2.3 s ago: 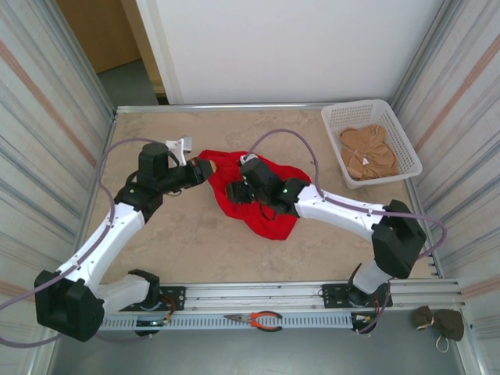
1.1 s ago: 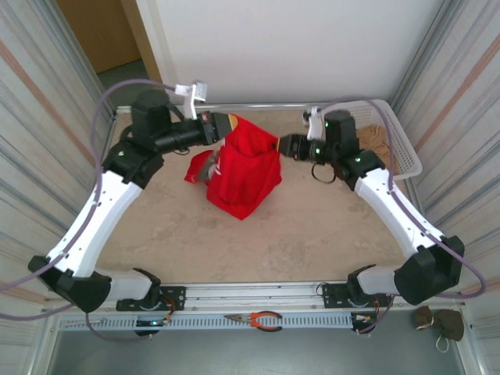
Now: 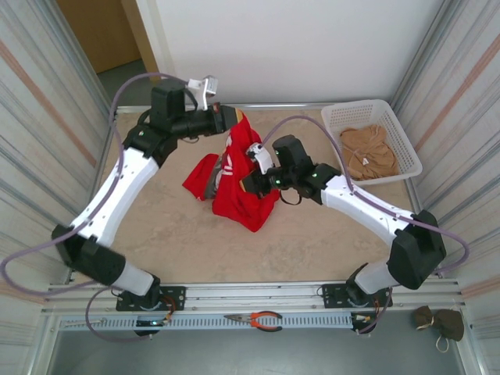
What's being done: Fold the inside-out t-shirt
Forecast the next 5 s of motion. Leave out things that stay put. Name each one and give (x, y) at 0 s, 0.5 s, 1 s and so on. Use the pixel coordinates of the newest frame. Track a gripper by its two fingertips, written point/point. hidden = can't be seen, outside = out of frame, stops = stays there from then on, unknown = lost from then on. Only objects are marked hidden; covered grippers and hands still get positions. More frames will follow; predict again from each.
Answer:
red t-shirt: (238, 178) (244, 181) (249, 183) (254, 179) (252, 189) (247, 197) stops
robot's left gripper: (241, 116)/(241, 116) (230, 157)/(245, 153) (237, 194)/(253, 196) (239, 187)/(239, 187) (249, 172)/(249, 172) (252, 174)/(252, 174) (240, 171)/(240, 171) (234, 169)/(234, 169) (238, 168)/(238, 168) (216, 169)/(219, 167) (221, 178)/(233, 176)
robot's right gripper: (241, 182)/(242, 182) (275, 153)/(276, 153) (277, 151)/(277, 151) (293, 150)/(293, 150) (287, 170)/(301, 176) (256, 185)/(268, 185) (268, 170)/(268, 170) (255, 168)/(265, 170) (246, 181)/(253, 182) (255, 173)/(255, 173) (258, 188)/(258, 188)

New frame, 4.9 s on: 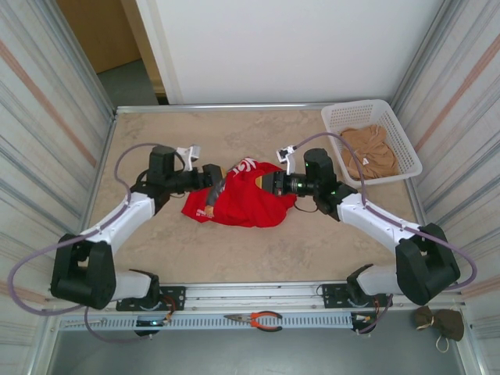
robot's left gripper: (215, 178)/(225, 175) (224, 196)/(238, 192) (231, 201)/(245, 196) (222, 209)/(223, 209) (204, 186)/(215, 182) (228, 176)/(237, 176) (240, 173)/(245, 173) (244, 167)/(245, 167) (243, 142)/(243, 142) (243, 144)/(243, 144) (234, 144)/(237, 142)
robot's right gripper: (257, 181)/(257, 181) (268, 213)/(280, 212) (256, 187)/(269, 187) (257, 185)/(257, 185) (250, 164)/(250, 164) (252, 164)/(252, 164) (252, 166)/(252, 166) (259, 164)/(259, 164) (271, 166)/(281, 168) (238, 165)/(254, 158) (263, 147)/(263, 147)

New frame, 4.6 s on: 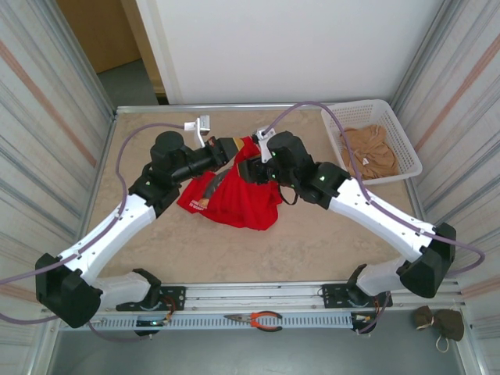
red t-shirt: (237, 191) (239, 191) (238, 189) (237, 186) (237, 183) (237, 186) (240, 184) (278, 174) (286, 173) (295, 151) (286, 149)
robot's left gripper: (243, 145)/(243, 144) (225, 143)/(232, 136) (242, 176)/(258, 179) (245, 152)/(245, 152) (237, 123)/(238, 123) (241, 129)/(241, 129) (221, 126)/(227, 125) (205, 206)/(219, 196) (230, 202)/(249, 196) (222, 154)/(223, 154) (190, 117)/(190, 117)
robot's right gripper: (242, 164)/(255, 158) (268, 144)/(268, 144) (269, 147)/(269, 147) (273, 149)/(273, 149) (292, 135)/(292, 135) (252, 160)/(267, 154) (272, 117)/(272, 117) (303, 99)/(304, 99) (303, 102)/(303, 102) (359, 58)/(359, 58) (362, 50)/(362, 50)

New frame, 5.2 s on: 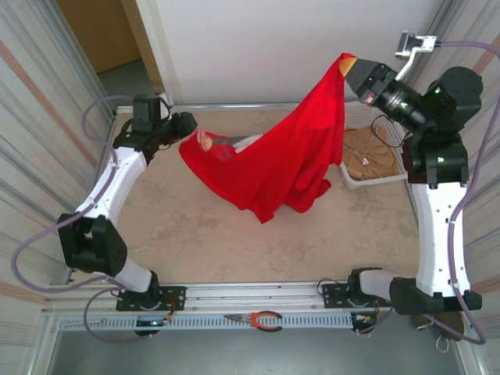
red t-shirt: (281, 152) (287, 169) (270, 193) (270, 193) (269, 192) (270, 187) (275, 179) (279, 171) (242, 182) (237, 200) (237, 200)
robot's left gripper: (188, 126)/(195, 122) (230, 194)/(248, 193) (228, 195)/(246, 192) (229, 206)/(248, 203) (227, 204)/(246, 200) (224, 208)/(242, 204) (252, 204)/(271, 205) (263, 181)/(264, 181) (218, 148)/(218, 148) (221, 151)/(231, 144) (210, 187)/(223, 180)
robot's right gripper: (344, 61)/(344, 61) (280, 84)/(280, 84) (251, 123)/(266, 127) (277, 205)/(297, 201) (296, 209)/(302, 208) (294, 141)/(294, 141) (294, 134)/(295, 134) (324, 130)/(324, 130) (321, 177)/(321, 177) (310, 178)/(324, 183) (241, 209)/(253, 204)

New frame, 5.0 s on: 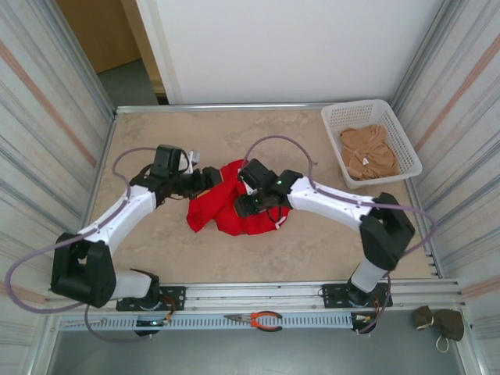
red t-shirt: (237, 200) (240, 199) (244, 202) (248, 204) (245, 200) (245, 199) (246, 201) (247, 202) (249, 203) (252, 204) (254, 204)
robot's left gripper: (210, 188)/(223, 180) (218, 193)/(231, 187) (254, 195)/(269, 193) (259, 208)/(259, 208) (258, 179)/(258, 179) (261, 183)/(261, 183) (247, 183)/(248, 183) (244, 186)/(254, 190) (269, 193)/(280, 199) (278, 185)/(278, 185) (266, 173)/(267, 174)
robot's right gripper: (241, 209)/(253, 204) (269, 198)/(269, 198) (286, 192)/(286, 192) (299, 197)/(299, 197) (294, 211)/(308, 216) (263, 190)/(282, 187) (281, 181)/(281, 181) (274, 178)/(274, 178) (278, 179)/(278, 179) (294, 177)/(294, 177) (294, 173)/(306, 179)

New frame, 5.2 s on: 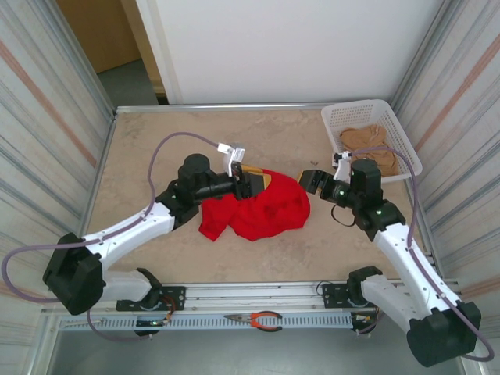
red t-shirt: (255, 205) (257, 204) (256, 203) (255, 203) (252, 204) (250, 205) (247, 200) stops
robot's left gripper: (263, 173)/(270, 179) (273, 209)/(285, 222) (295, 213)/(305, 230) (292, 203)/(292, 204) (280, 176)/(280, 176) (274, 180)/(274, 180) (263, 177)/(263, 177) (243, 174)/(248, 173) (233, 171)/(241, 172) (265, 180)/(271, 184) (274, 161)/(275, 161)
robot's right gripper: (299, 176)/(312, 181) (307, 198)/(323, 204) (323, 199)/(339, 208) (318, 201)/(328, 207) (273, 201)/(277, 201) (278, 182)/(290, 186) (266, 180)/(267, 181) (261, 167)/(261, 167) (272, 167)/(272, 167) (273, 169)/(273, 169) (283, 169)/(289, 172)

